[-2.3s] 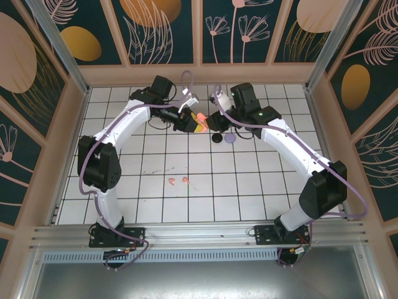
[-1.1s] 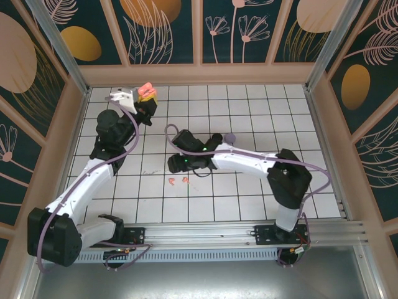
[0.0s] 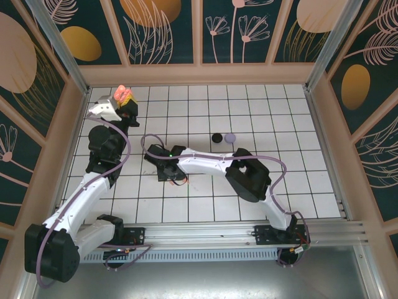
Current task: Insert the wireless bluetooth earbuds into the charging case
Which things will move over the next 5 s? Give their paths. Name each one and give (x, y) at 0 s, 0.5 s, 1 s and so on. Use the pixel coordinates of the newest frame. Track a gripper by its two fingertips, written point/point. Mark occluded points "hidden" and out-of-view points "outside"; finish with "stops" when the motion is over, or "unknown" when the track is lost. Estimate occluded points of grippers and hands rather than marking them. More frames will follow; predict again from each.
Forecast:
pink charging case: (123, 95) (123, 95) (122, 95) (122, 95) (122, 95) (123, 95) (124, 95) (129, 94) (142, 96) (163, 115) (177, 113)
robot's left gripper: (125, 96)/(130, 95) (124, 96)/(130, 96) (124, 96)/(129, 95) (124, 96)/(129, 96) (124, 96)/(129, 96) (124, 96)/(129, 96) (125, 96)/(130, 96) (131, 95)/(136, 94) (144, 97)/(148, 98) (165, 116)/(168, 119) (183, 117)/(186, 121)
robot's right gripper: (165, 176)/(175, 175) (167, 177)/(177, 177) (168, 178)/(176, 177) (167, 179)/(176, 178) (169, 179)/(176, 178) (171, 178)/(176, 178) (174, 167)/(178, 167) (201, 152)/(206, 152) (212, 154)/(216, 154) (219, 125)/(224, 126) (216, 99)/(220, 100)

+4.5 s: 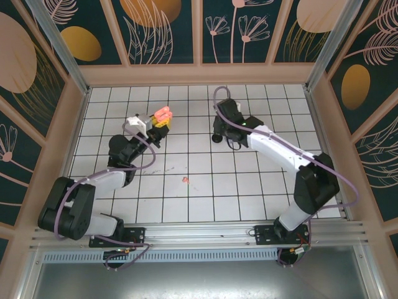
pink charging case: (163, 115) (177, 113) (187, 109) (190, 107) stops
robot's left gripper: (165, 116)/(169, 119) (183, 117)/(186, 121) (190, 108)/(194, 112) (193, 106)/(197, 110) (194, 107)/(197, 111) (193, 106)/(197, 110) (194, 107)/(197, 111) stops
robot's right gripper: (220, 125)/(224, 125) (216, 99)/(220, 100) (206, 102)/(209, 102) (193, 104)/(195, 103) (189, 106)/(191, 105) stops

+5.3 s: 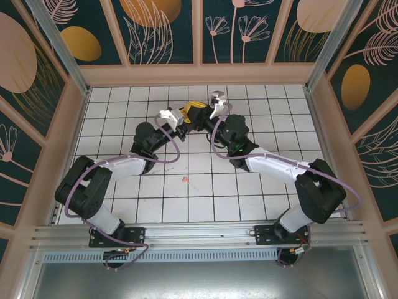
pink charging case: hidden hidden hidden (195, 116) (195, 119) (195, 121) hidden hidden (194, 126) (192, 131) hidden
robot's left gripper: (195, 110)/(198, 115) (195, 111)/(198, 115) (195, 112)/(198, 116) (197, 114)/(200, 118) (198, 122)/(201, 126) (199, 122)/(201, 127) (199, 122)/(202, 127) (199, 122)/(202, 127) (197, 126)/(200, 130) (194, 132)/(197, 136) (196, 138)/(198, 141)
robot's right gripper: (188, 104)/(190, 103) (186, 105)/(191, 103) (185, 99)/(195, 97) (195, 100)/(206, 98) (200, 118)/(208, 116) (190, 122)/(198, 120) (192, 124)/(200, 121) (192, 124)/(201, 121) (194, 124)/(206, 121) (193, 134)/(205, 132) (191, 133)/(202, 132)

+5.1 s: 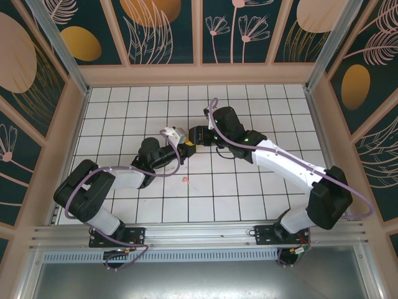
pink charging case: hidden hidden hidden (192, 136) (189, 132) (176, 115) (169, 111) stops
pink earbud: hidden hidden hidden hidden (207, 130) hidden hidden hidden hidden (228, 164) hidden
robot's left gripper: (196, 138)/(199, 142) (196, 139)/(199, 142) (196, 141)/(199, 144) (196, 139)/(198, 143) (192, 133)/(195, 137) (175, 118)/(180, 119) (170, 114)/(174, 115) (164, 111)/(169, 112) (166, 113)/(171, 114) (170, 114)/(175, 115) (171, 113)/(175, 114)
robot's right gripper: (190, 134)/(200, 133) (189, 137)/(196, 136) (189, 139)/(196, 139) (195, 135)/(196, 135) (205, 130)/(206, 130) (222, 165)/(222, 165) (231, 176)/(231, 176) (213, 172)/(220, 172) (228, 153)/(240, 158) (222, 154)/(234, 159) (211, 164)/(222, 168)

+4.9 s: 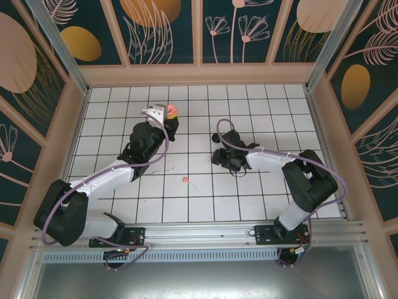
pink charging case: (171, 111) (171, 111) (171, 111) (171, 111) (171, 110) (171, 110) (171, 110) (172, 110) (172, 109) (169, 106) (162, 101)
robot's left gripper: (171, 113)/(175, 114) (171, 113)/(175, 114) (170, 113)/(175, 114) (170, 113)/(175, 114) (170, 112)/(175, 113) (170, 112)/(175, 113) (170, 112)/(175, 114) (172, 113)/(176, 114) (172, 112)/(176, 113) (170, 111)/(175, 112) (162, 103)/(167, 103)
robot's right gripper: (216, 160)/(227, 164) (201, 156)/(212, 160) (208, 160)/(218, 163) (208, 165)/(215, 168) (208, 168)/(215, 172) (208, 170)/(211, 171) (205, 164)/(207, 164) (200, 163)/(204, 163) (208, 163)/(215, 164) (206, 155)/(218, 160) (205, 160)/(216, 165)

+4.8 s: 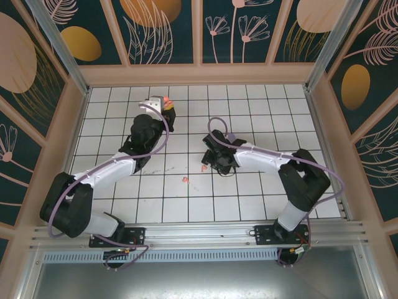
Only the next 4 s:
pink charging case: (165, 102) (159, 99) (159, 101) (159, 101) (159, 101) (163, 104) (170, 113) (182, 118) (191, 113)
robot's left gripper: (166, 105)/(171, 106) (160, 101)/(165, 102) (159, 104)/(164, 104) (159, 104)/(164, 104) (159, 104)/(164, 104) (163, 105)/(168, 106) (172, 117)/(176, 120) (183, 121)/(186, 125) (193, 114)/(196, 118)
robot's right gripper: (208, 161)/(219, 167) (202, 163)/(212, 168) (201, 163)/(209, 167) (200, 165)/(207, 168) (202, 166)/(206, 168) (203, 153)/(207, 155) (213, 112)/(217, 114) (206, 98)/(210, 98) (198, 103)/(202, 102)

